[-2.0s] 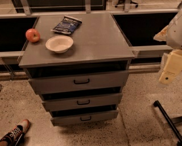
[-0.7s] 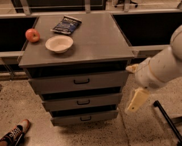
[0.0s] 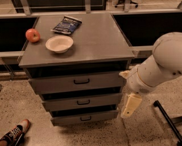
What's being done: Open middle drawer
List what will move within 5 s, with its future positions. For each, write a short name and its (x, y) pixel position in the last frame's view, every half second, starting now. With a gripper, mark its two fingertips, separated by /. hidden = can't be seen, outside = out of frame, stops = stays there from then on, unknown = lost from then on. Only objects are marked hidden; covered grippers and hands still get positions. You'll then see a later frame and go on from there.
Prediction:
robot gripper: (119, 74)/(123, 117) (106, 92)/(113, 131) (102, 99)/(109, 135) (101, 95)/(108, 128) (100, 93)/(106, 123) (102, 93)/(108, 120) (102, 93)/(110, 119) (103, 93)/(110, 116) (103, 94)/(109, 114) (103, 95)/(108, 111) (104, 98)/(109, 113)

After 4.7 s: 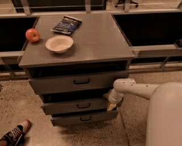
grey drawer with black handle: (82, 103) (83, 104) (83, 105) (83, 104) (83, 104) (83, 104) (83, 105) (83, 107) (84, 110) (83, 108) (83, 107)
robot gripper: (103, 96)/(108, 111) (104, 99)/(110, 114) (103, 96)/(111, 116) (103, 93)/(113, 117) (104, 95)/(114, 118) (105, 97)/(115, 120) (107, 101)/(114, 118) (108, 107)/(111, 116) (110, 112)/(112, 118) (109, 109)/(114, 119) (108, 104)/(117, 122)

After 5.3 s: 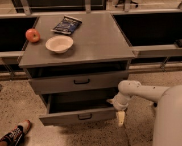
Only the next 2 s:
grey drawer with black handle: (83, 107) (83, 107) (84, 110) (84, 115) (84, 119)
robot gripper: (107, 101)/(120, 126) (108, 105)/(118, 126) (109, 108)/(120, 129) (110, 110)/(123, 133) (111, 112)/(127, 137)

